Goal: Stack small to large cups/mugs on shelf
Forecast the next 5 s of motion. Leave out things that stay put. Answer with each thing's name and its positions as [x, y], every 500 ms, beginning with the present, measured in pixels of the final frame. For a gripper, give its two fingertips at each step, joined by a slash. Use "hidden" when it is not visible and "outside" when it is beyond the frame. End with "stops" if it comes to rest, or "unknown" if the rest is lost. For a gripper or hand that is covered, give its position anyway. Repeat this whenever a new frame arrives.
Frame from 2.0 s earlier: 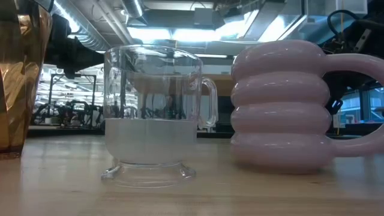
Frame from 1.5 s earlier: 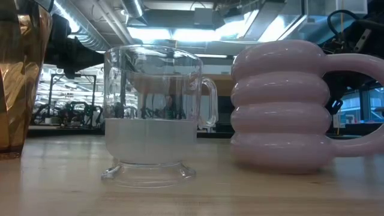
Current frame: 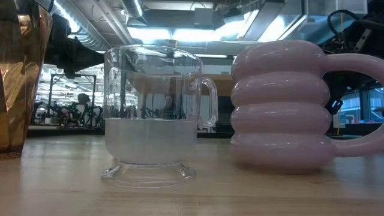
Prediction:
robot's right gripper: [310, 75]/[306, 83] [287, 71]/[286, 78] [309, 24]/[305, 34] outside outside [274, 26]/[276, 34] [208, 29]/[210, 37] [141, 33]/[142, 35] [135, 62]/[135, 62] [146, 73]/[146, 73] [143, 68]/[143, 68]

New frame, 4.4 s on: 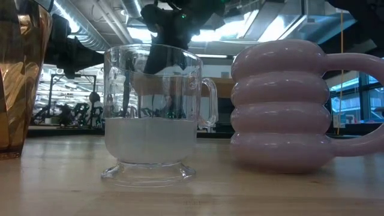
robot's right gripper: [145, 72]/[145, 72] [148, 78]/[148, 78] outside outside outside outside outside [276, 22]/[290, 41] [293, 64]/[303, 75] [259, 67]/[271, 77] [241, 51]/[249, 64]

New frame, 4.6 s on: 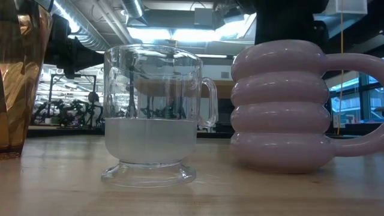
pink ribbed ceramic mug: [294, 106] [294, 106] [294, 106] [294, 106] [294, 106] [295, 106] [298, 104] [298, 104] [298, 104] [298, 104] [281, 84]
robot's right gripper: [256, 67]/[268, 77] [232, 36]/[239, 51] outside/[190, 13] [175, 38]/[178, 60] [184, 36]/[187, 48] [261, 72]/[258, 79] [251, 63]/[248, 73] [257, 52]/[252, 64] [274, 54]/[264, 67] [271, 75]/[262, 86] [286, 99]/[279, 105]

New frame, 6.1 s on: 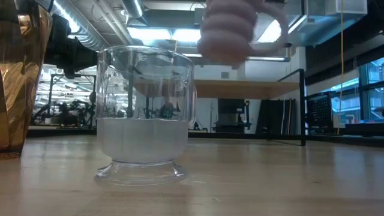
pink ribbed ceramic mug: [235, 26] [214, 28] [216, 41] [218, 51] [219, 57] [219, 58] [217, 58] [218, 59] stops
robot's right gripper: [231, 29]/[232, 31] [219, 30]/[221, 31] [224, 44]/[226, 45] [232, 63]/[236, 64] [227, 58]/[230, 59] [226, 59]/[229, 60] [225, 59]/[228, 60] [221, 58]/[231, 61] [218, 49]/[228, 53] [219, 36]/[228, 41] [228, 25]/[228, 25]

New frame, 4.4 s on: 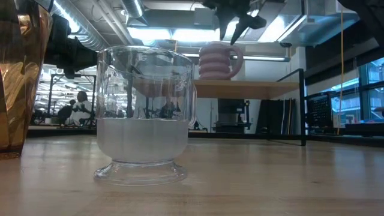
robot's right gripper: [220, 39]/[230, 43] [226, 28]/[227, 29] [243, 44]/[243, 44] [253, 50]/[253, 50] [235, 52]/[235, 52] [227, 48]/[228, 49] [218, 49]/[218, 49] [218, 51]/[218, 51] outside outside [172, 19]/[208, 55]

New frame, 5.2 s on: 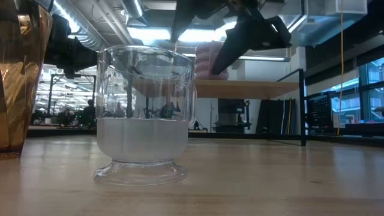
clear footed mug with cloudy liquid: [145, 115] [145, 115] [145, 115] [150, 114] [155, 100] [180, 55] [219, 8] [248, 26] [228, 62] [215, 83] [203, 105]
robot's right gripper: [174, 39]/[212, 73] [174, 18]/[219, 64] [166, 45]/[198, 75] [171, 79]/[198, 99] [191, 93]/[192, 94] [188, 51]/[189, 52] outside [228, 20]/[228, 21] [208, 64]/[208, 65] [204, 76]/[204, 78] [195, 62]/[196, 69]

